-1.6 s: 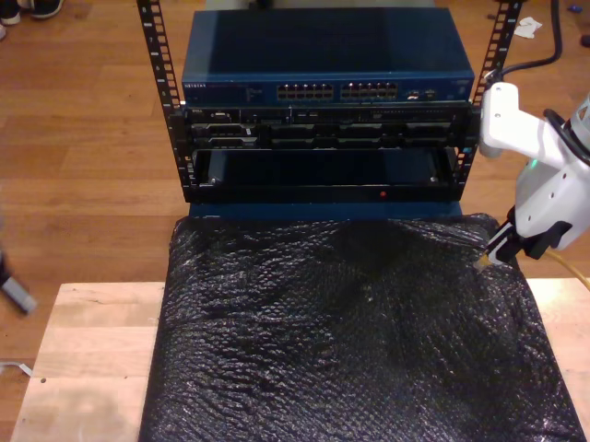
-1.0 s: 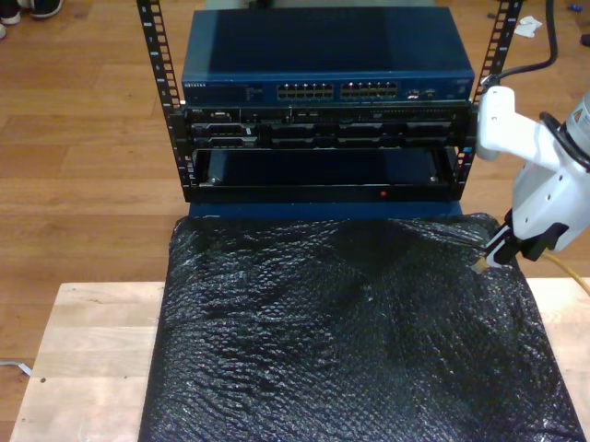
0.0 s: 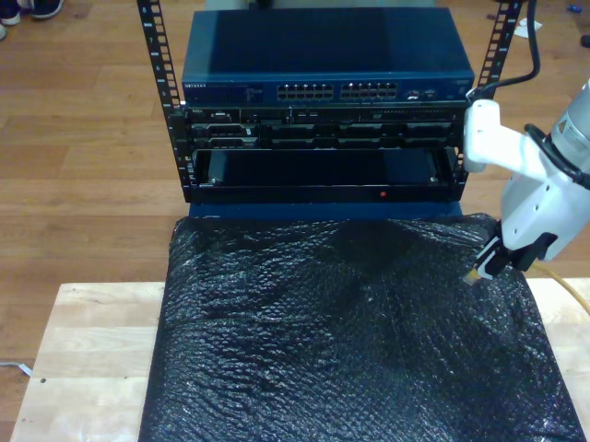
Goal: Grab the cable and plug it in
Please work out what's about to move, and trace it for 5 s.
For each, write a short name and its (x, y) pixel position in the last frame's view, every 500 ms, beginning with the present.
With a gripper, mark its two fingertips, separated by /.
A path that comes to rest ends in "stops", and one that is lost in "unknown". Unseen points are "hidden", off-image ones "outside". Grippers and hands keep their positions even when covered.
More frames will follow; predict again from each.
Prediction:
yellow ethernet cable: (536, 267) (532, 265) (529, 262) (525, 260) (534, 264) (537, 265) (524, 256) (519, 250) (510, 250) (500, 246) (490, 235)
robot's right gripper: (495, 272)/(495, 266) (495, 261)/(495, 255) (473, 224)/(472, 217) (460, 215)/(460, 208) (462, 182)/(463, 175) (466, 160)/(467, 152) (435, 148)/(436, 141) (430, 126)/(432, 118) (428, 126)/(429, 119) (389, 130)/(390, 123) (380, 119)/(381, 112)

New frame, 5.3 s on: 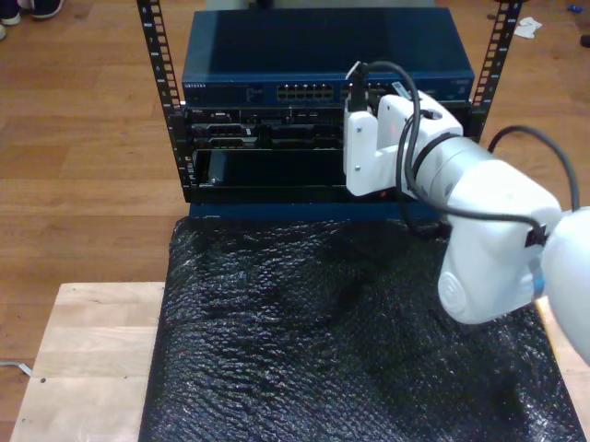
robot's right gripper: (372, 109)/(372, 102) (385, 95)/(385, 88) (383, 106)/(385, 100) (394, 110)/(394, 105) (397, 106)/(398, 102) stops

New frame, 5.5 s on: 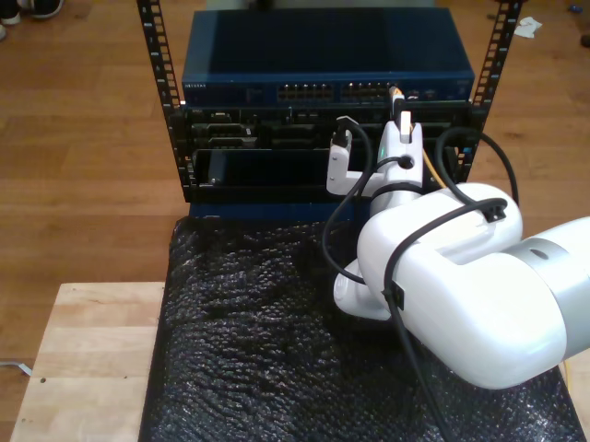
robot's right gripper: (402, 108)/(403, 103) (401, 105)/(402, 101) (401, 105)/(401, 101) (400, 103)/(401, 98) (398, 101)/(399, 96) (398, 104)/(402, 89) (404, 119)/(409, 90) (487, 130)/(495, 84) outside outside outside

